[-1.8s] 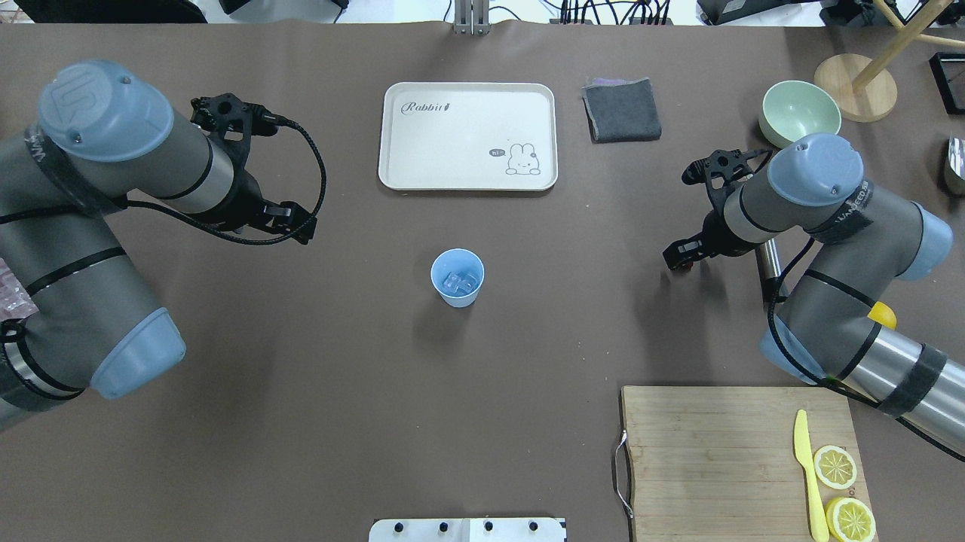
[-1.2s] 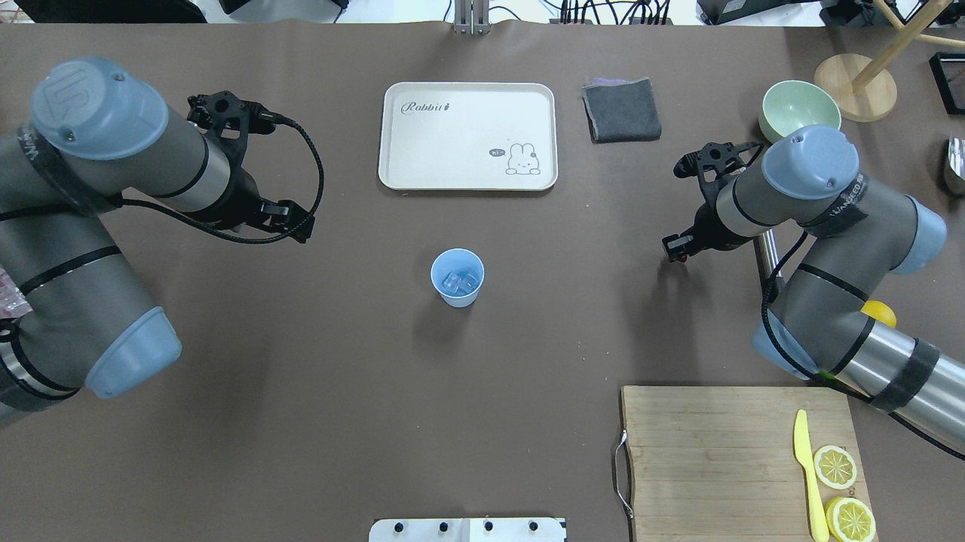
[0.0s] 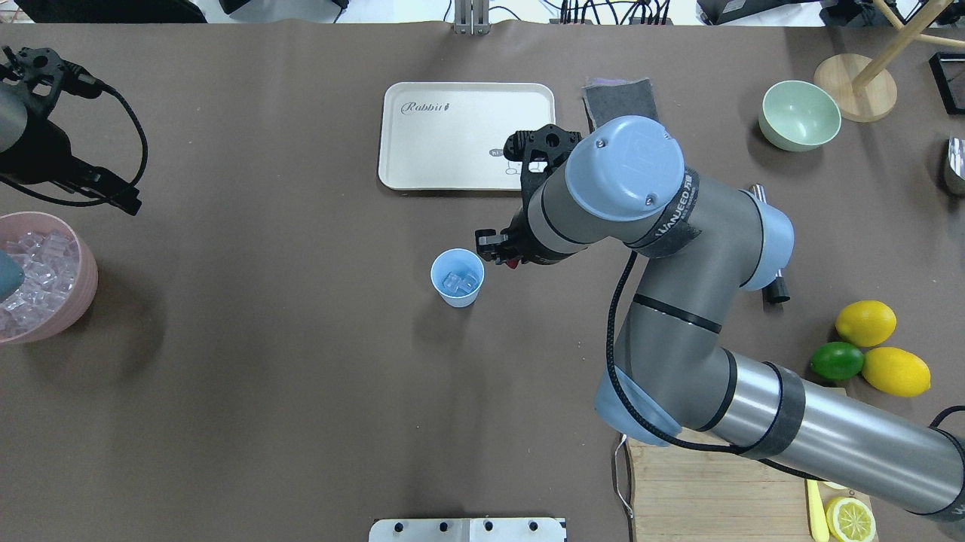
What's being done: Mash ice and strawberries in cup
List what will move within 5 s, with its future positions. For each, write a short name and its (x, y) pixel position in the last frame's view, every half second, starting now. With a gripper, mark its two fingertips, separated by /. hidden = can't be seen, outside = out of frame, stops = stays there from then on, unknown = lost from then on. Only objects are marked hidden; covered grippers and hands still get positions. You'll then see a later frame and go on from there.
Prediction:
red strawberry: (511, 260) (488, 267) (465, 274) (460, 279) (460, 284) stops
steel muddler with black tip: (767, 244) (767, 244) (767, 244) (767, 244) (767, 244) (767, 244) (767, 244) (767, 244) (768, 244) (772, 241) (688, 206)
robot's left gripper: (80, 187)/(137, 208) (81, 189)/(137, 209) (80, 189)/(136, 209) (77, 187)/(133, 208) (12, 158)/(71, 182) outside/(10, 178) stops
robot's right gripper: (492, 258)/(514, 257) (464, 267)/(486, 266) (447, 267)/(469, 266) (419, 260)/(474, 262) (510, 218)/(570, 217) (653, 203)/(710, 200) (714, 209)/(771, 209) (721, 216)/(771, 216) (734, 225)/(773, 226) (749, 224)/(764, 224) (711, 171)/(727, 171)

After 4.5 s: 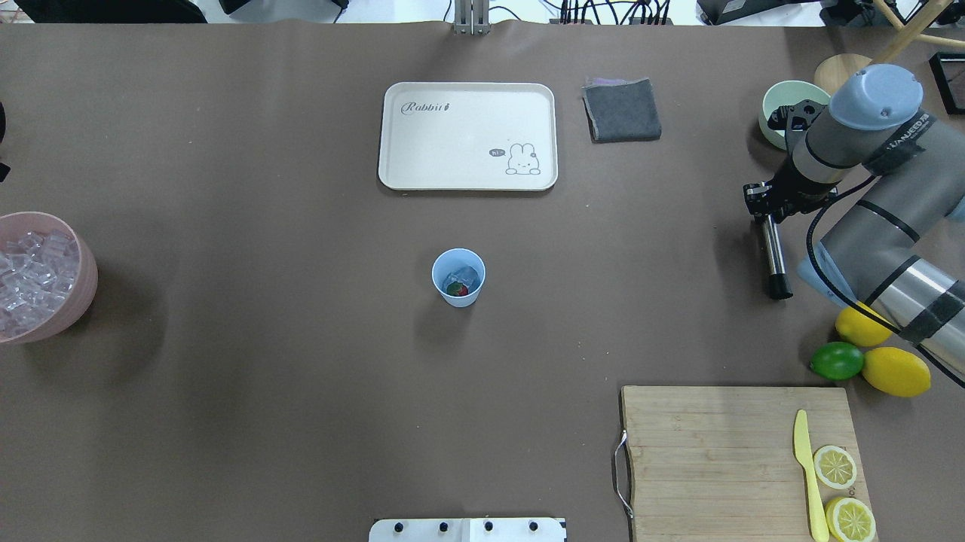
steel muddler with black tip: (772, 241) (683, 204) (590, 170) (486, 171) (448, 189) (452, 193) (452, 207) (452, 216) (445, 202) (442, 196) (449, 213)
robot's right gripper: (749, 222)/(764, 222) (706, 167)/(722, 167) (570, 143)/(588, 142) (460, 142)/(479, 140) (431, 164)/(450, 161) (435, 170)/(453, 166) (435, 185)/(452, 181) (434, 193)/(451, 189) (420, 166)/(438, 162) (423, 174)/(441, 170) (432, 190)/(449, 186)

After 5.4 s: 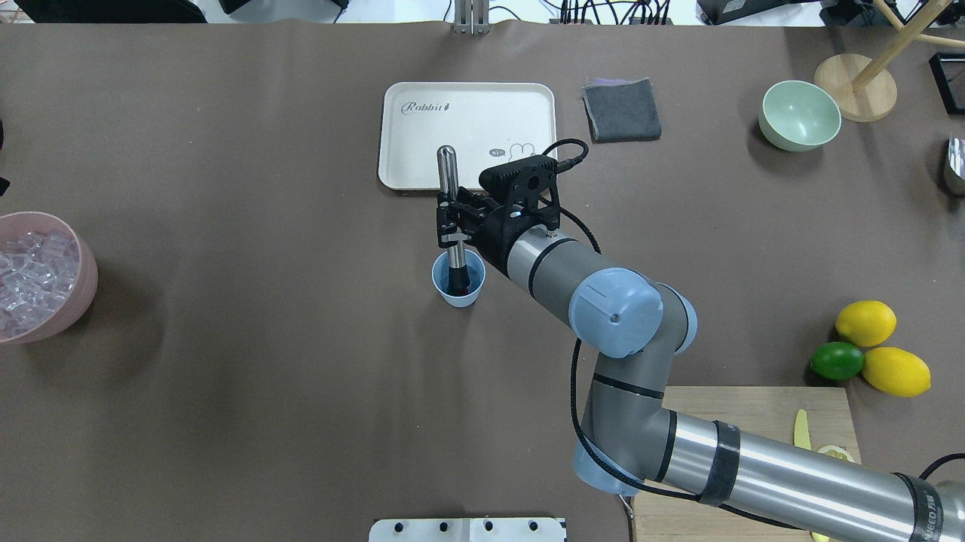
steel muddler with black tip: (452, 220) (454, 198) (493, 170) (597, 183) (701, 197) (757, 218) (776, 237) (784, 246) stops
robot's left gripper: outside/(4, 188) outside/(4, 187) outside/(4, 186) outside/(2, 185) outside/(2, 184) outside/(4, 180) outside/(5, 179) outside/(2, 179) outside/(0, 179) outside outside
robot's right gripper: (433, 196)/(450, 191) (429, 181)/(446, 177) (466, 121)/(484, 118) (614, 107)/(630, 106) (704, 161)/(720, 160) (730, 202)/(745, 202) (754, 224)/(768, 223) (758, 227)/(774, 226) (750, 218)/(793, 217) (765, 187)/(816, 188) (811, 161)/(863, 164)

